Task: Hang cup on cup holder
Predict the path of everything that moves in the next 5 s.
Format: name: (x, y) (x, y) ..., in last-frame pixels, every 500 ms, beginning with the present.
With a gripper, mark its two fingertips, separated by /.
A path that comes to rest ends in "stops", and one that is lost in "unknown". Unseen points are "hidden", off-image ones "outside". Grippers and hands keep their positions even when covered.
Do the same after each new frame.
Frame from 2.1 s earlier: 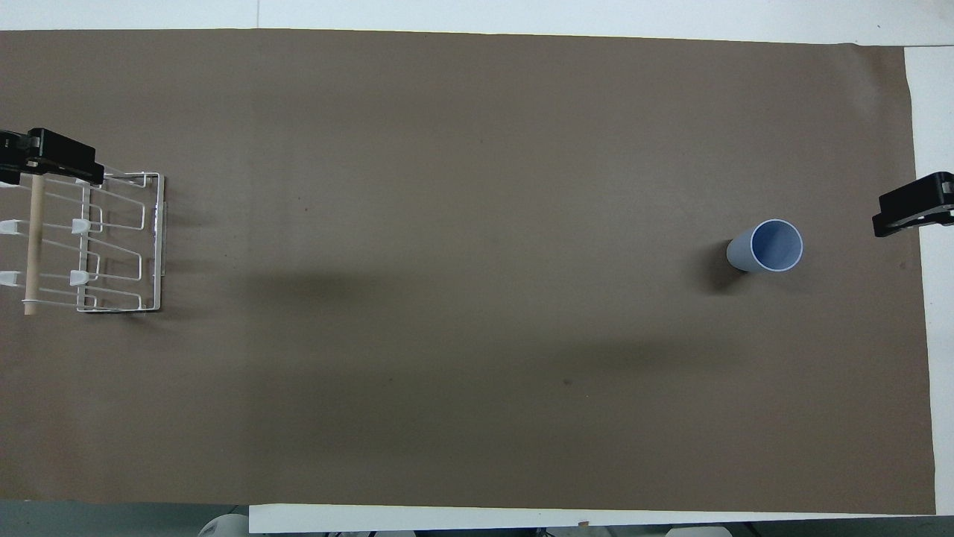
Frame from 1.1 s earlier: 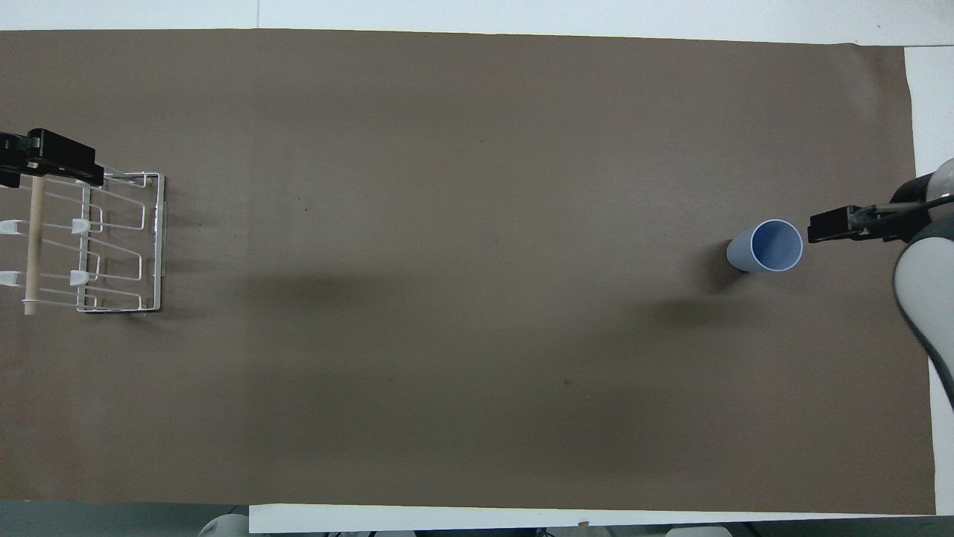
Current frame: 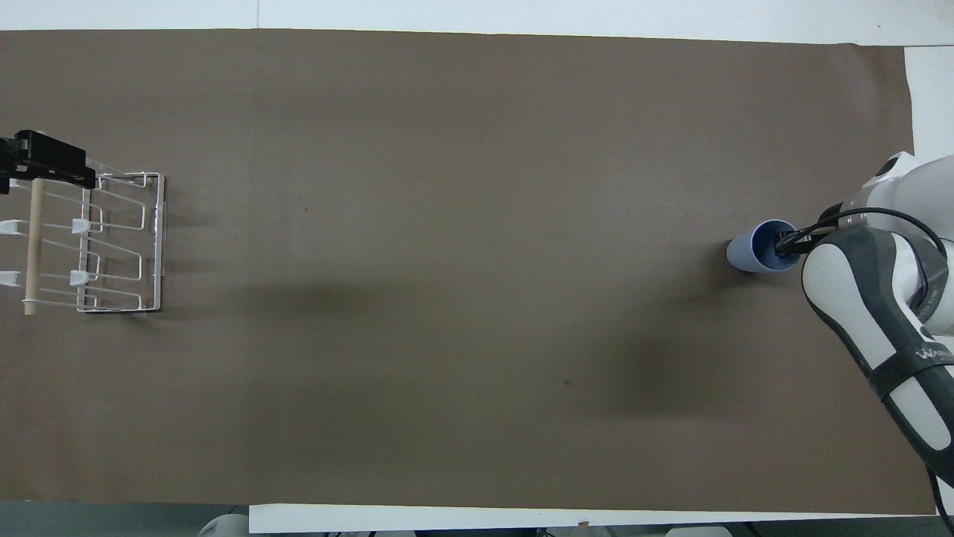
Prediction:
blue plastic cup: (765, 246) (772, 239) (662, 231) (496, 214) (398, 235) (376, 241) (380, 238) (383, 237) (387, 236) (362, 225) (246, 214)
robot's left gripper: (83, 178)/(2, 184) (77, 178)/outside (79, 181)/outside (220, 199)/(164, 244) (302, 179)/(281, 254) (337, 179)/(324, 255) (357, 189)/(343, 265) (380, 192)/(371, 263) (387, 201)/(379, 260) (370, 191)/(364, 251) (233, 185)/(222, 240)
robot's right gripper: (798, 248)/(775, 251) (793, 239)/(790, 240) (683, 239)/(680, 238) (504, 239)/(502, 237) (406, 257)/(405, 254) (395, 264)/(394, 261) (396, 263)/(394, 260) (398, 261)/(396, 259) (402, 260)/(400, 255) (446, 243)/(429, 197) (648, 220)/(606, 183)

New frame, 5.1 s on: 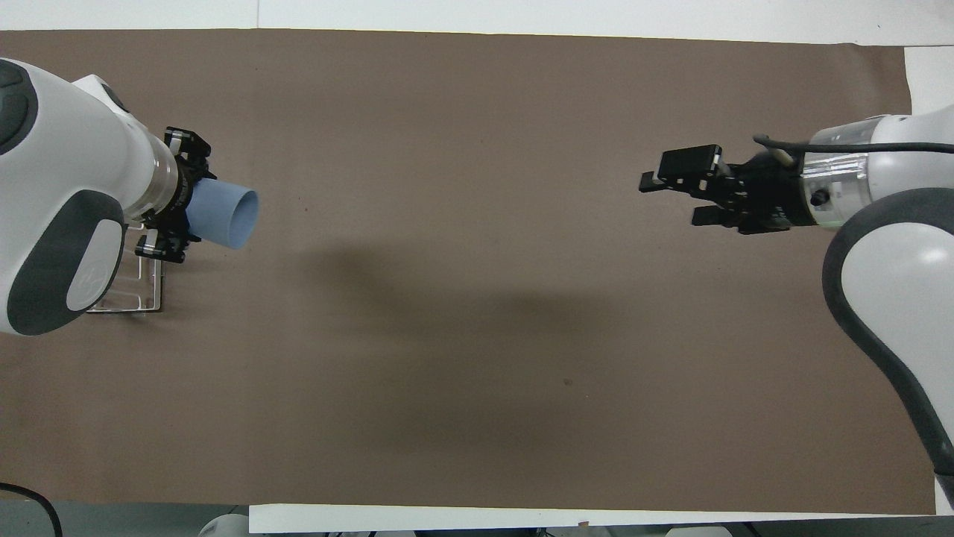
blue plastic cup: (218, 212) (69, 154) hidden hidden hidden hidden hidden hidden hidden (112, 186) (112, 186)
robot's left gripper: (203, 178)/(191, 233) (42, 114)/(24, 172) outside (18, 114)/outside (22, 118)/(5, 171) (32, 125)/(17, 176) (44, 126)/(30, 176) (48, 131)/(31, 192) (44, 131)/(27, 193) (9, 107)/outside (50, 143)/outside
robot's right gripper: (690, 216)/(643, 185) (901, 245)/(817, 231) outside/(867, 224) outside/(864, 232) stops

